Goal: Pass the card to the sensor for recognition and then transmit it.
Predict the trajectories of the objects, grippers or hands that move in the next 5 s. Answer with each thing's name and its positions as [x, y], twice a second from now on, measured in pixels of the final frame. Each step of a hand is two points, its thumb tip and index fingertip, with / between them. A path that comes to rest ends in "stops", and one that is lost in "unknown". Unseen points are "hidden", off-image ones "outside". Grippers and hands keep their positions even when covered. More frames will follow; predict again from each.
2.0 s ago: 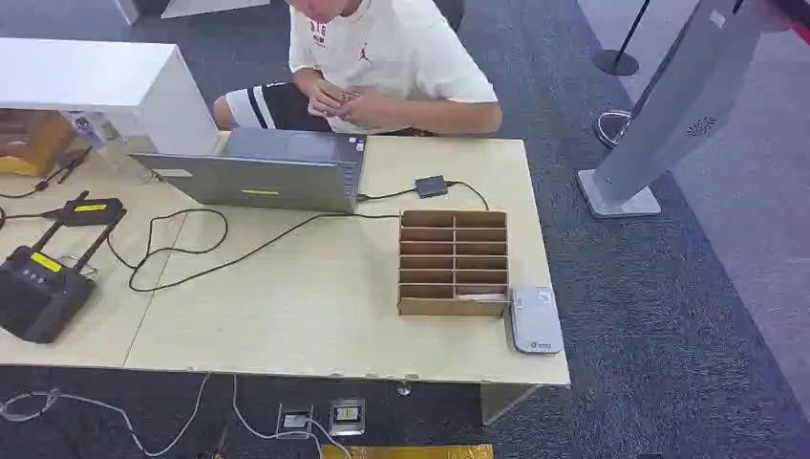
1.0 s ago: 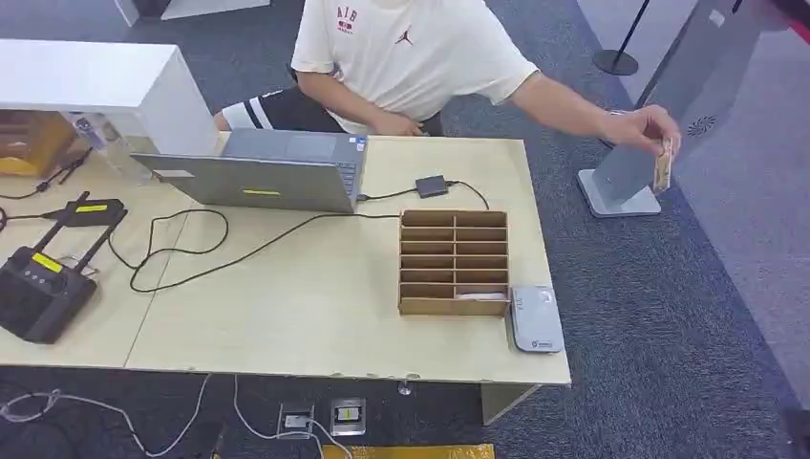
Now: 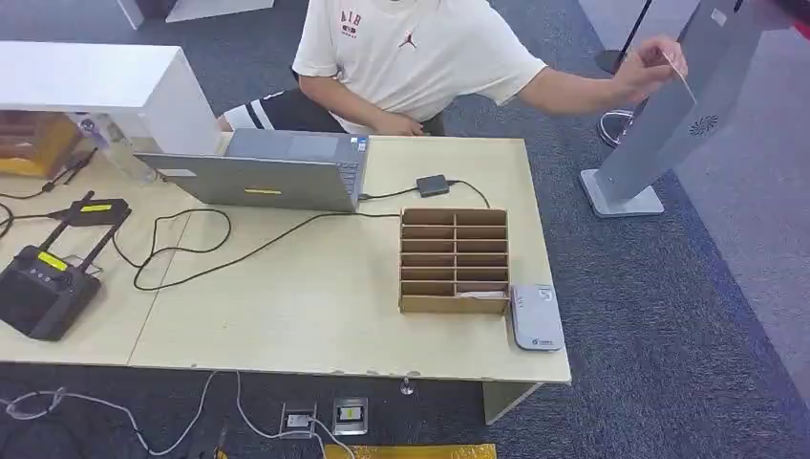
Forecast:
printed ID card: [680, 79] [671, 96] [662, 113] [679, 93] [678, 97] [648, 146] [614, 218] [570, 260] [541, 283] [537, 278] [534, 283]
human hand on the right: [668, 71]/[681, 67] [661, 94]/[672, 86] [654, 117]/[664, 105] [657, 105]/[672, 89] [601, 128]/[624, 109] [487, 198]/[503, 207] [479, 210]/[497, 225] [477, 186]/[502, 197] [480, 172]/[492, 184] [479, 197]/[496, 215] [477, 203]/[497, 225]
right robot hand: outside outside [675, 131]/[733, 41] [686, 103]/[701, 73] [680, 104]/[685, 91] [652, 153]/[657, 141] [618, 224]/[624, 213] [574, 266]/[580, 255] [545, 287]/[550, 274] [540, 283]/[545, 269] [537, 289]/[543, 276]

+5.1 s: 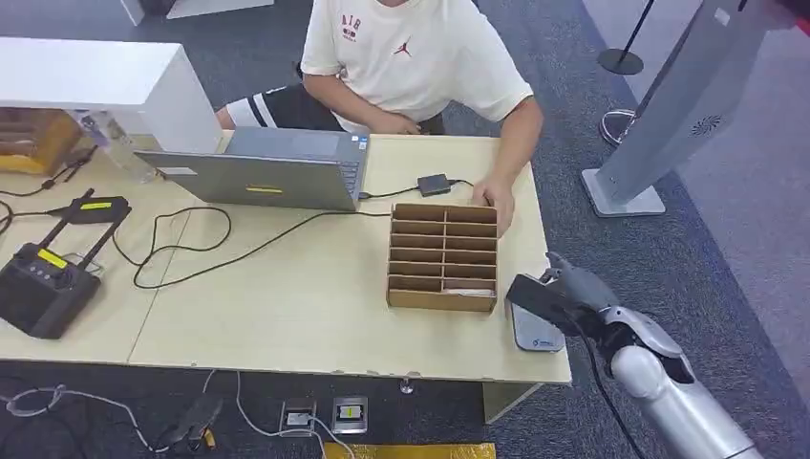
printed ID card: [533, 285] [533, 292] [541, 273] [582, 182] [609, 106] [544, 139] [486, 168] [487, 185] stops
human hand on the right: [477, 203]/[497, 226] [483, 204]/[498, 230] [488, 204]/[499, 232] [522, 162]/[539, 189] [574, 108]/[595, 131] [544, 135]/[553, 151] [495, 162]/[501, 172] [491, 181]/[505, 191] [510, 215]/[522, 221] [516, 222]/[527, 227] [516, 222]/[525, 228]
right robot hand: [537, 290]/[543, 278] [537, 297]/[543, 284] [545, 278]/[551, 265] [585, 188]/[592, 173] [615, 113]/[621, 96] [574, 145]/[591, 104] [542, 189]/[569, 112] [528, 252]/[547, 175] [518, 289]/[547, 209] [509, 304]/[525, 232] [496, 321]/[500, 245]

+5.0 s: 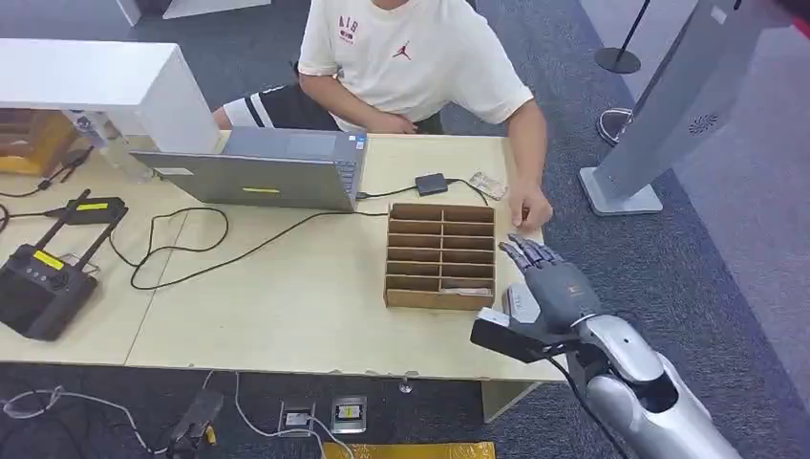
white card: [467, 292] [467, 292] [467, 292] [467, 292] [467, 292] [467, 292] [467, 292] [467, 292] [467, 292] [470, 302] [477, 279]
right robot hand: [496, 321]/[500, 245] [483, 314]/[487, 246] [477, 310]/[480, 242] [471, 306]/[472, 238] [463, 301]/[462, 236] [464, 306]/[463, 240] [464, 309]/[463, 246] [463, 311]/[466, 252] [462, 313]/[463, 261] [467, 308]/[463, 292] [478, 284]/[474, 267]

